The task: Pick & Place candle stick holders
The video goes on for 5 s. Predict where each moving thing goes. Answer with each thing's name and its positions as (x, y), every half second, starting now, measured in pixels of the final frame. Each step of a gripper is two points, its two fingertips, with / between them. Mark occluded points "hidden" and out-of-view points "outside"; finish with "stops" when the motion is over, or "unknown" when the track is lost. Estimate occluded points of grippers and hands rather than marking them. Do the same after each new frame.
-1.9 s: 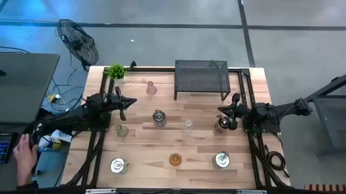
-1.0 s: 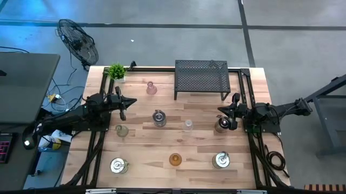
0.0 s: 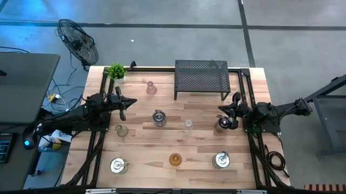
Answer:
robot's right gripper: (219, 107)/(219, 107) (221, 100)/(221, 100) (196, 115)/(196, 115) (189, 127)/(190, 121) (185, 129)/(188, 118) (183, 126)/(185, 121) (182, 121)/(183, 115) (209, 72)/(213, 68) (218, 60)/(222, 58) (218, 58)/(223, 55) (219, 58)/(224, 55)

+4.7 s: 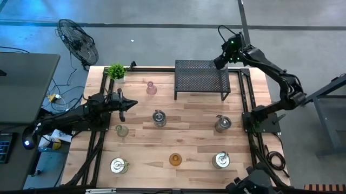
robot's right gripper: (219, 58)/(223, 55) (219, 58)/(225, 55) (218, 56)/(225, 52) (220, 49)/(226, 44) (217, 88)/(217, 87) (226, 128)/(226, 128) (228, 129)/(229, 128) (224, 129)/(224, 127) (214, 125)/(215, 125) (205, 116)/(206, 115) (210, 118)/(210, 117)

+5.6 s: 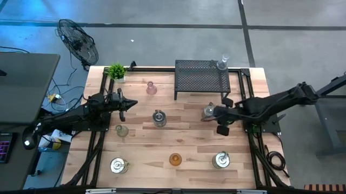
tin can with orange label: (209, 113) (209, 113) (209, 113) hidden (220, 84) (221, 78) (220, 76) (220, 75) (221, 75) (226, 73) (225, 73)
robot's right gripper: (214, 120)/(215, 117) (210, 119)/(210, 116) (209, 118)/(209, 118) (214, 109)/(214, 109) (225, 83)/(225, 83) (224, 78)/(224, 78) (228, 72)/(229, 72) (225, 70)/(228, 67) (226, 69)/(227, 69) (231, 67)/(231, 67) (232, 69)/(232, 69)

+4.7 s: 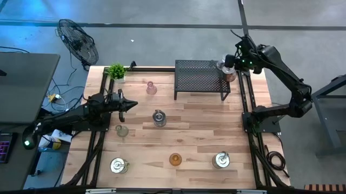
tin can with orange label: (229, 73) (222, 73) (219, 74) (220, 74) (220, 74) (221, 74) (224, 74) (225, 74) stops
robot's right gripper: (235, 68)/(235, 68) (231, 70)/(231, 70) (225, 76)/(229, 74) (224, 78)/(225, 73) (223, 77)/(223, 74) (222, 77)/(222, 76) (226, 78)/(226, 78) (228, 77)/(228, 77) (228, 77)/(228, 76) (229, 77)/(229, 76) (228, 77)/(228, 73)

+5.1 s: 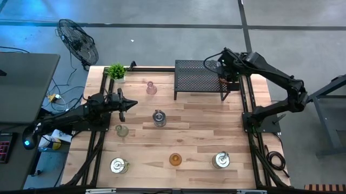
pink glass candlestick holder: (151, 88) (151, 88) (151, 88) (151, 88) (151, 88) (151, 88) (151, 88) (153, 89) (156, 90) (175, 103) hidden
robot's left gripper: (138, 103)/(138, 103) (138, 103)/(138, 103) (138, 101)/(138, 101) (151, 103)/(151, 103) (150, 94)/(151, 95) (151, 84)/(153, 88) (151, 83)/(153, 87) (152, 85)/(152, 87) (152, 86)/(153, 87) (176, 104)/(176, 105) (190, 112)/(190, 113)
robot's right gripper: (227, 77)/(227, 73) (223, 75)/(224, 72) (209, 91)/(209, 91) (206, 101)/(206, 100) stops

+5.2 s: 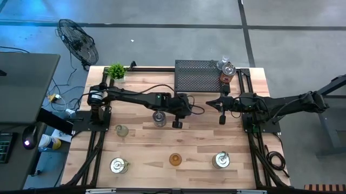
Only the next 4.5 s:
robot's left gripper: (189, 112)/(189, 114) (187, 114)/(187, 115) (187, 113)/(187, 117) (184, 110)/(183, 114) (171, 106)/(171, 106) (159, 96)/(159, 96) stops
robot's right gripper: (206, 103)/(206, 103) (206, 103)/(206, 103) (204, 104)/(204, 104) (204, 104)/(204, 103) (203, 104)/(203, 104) (192, 110)/(193, 107) (183, 120)/(186, 110) (182, 120)/(185, 110) (182, 118)/(183, 113) (182, 101)/(185, 96)

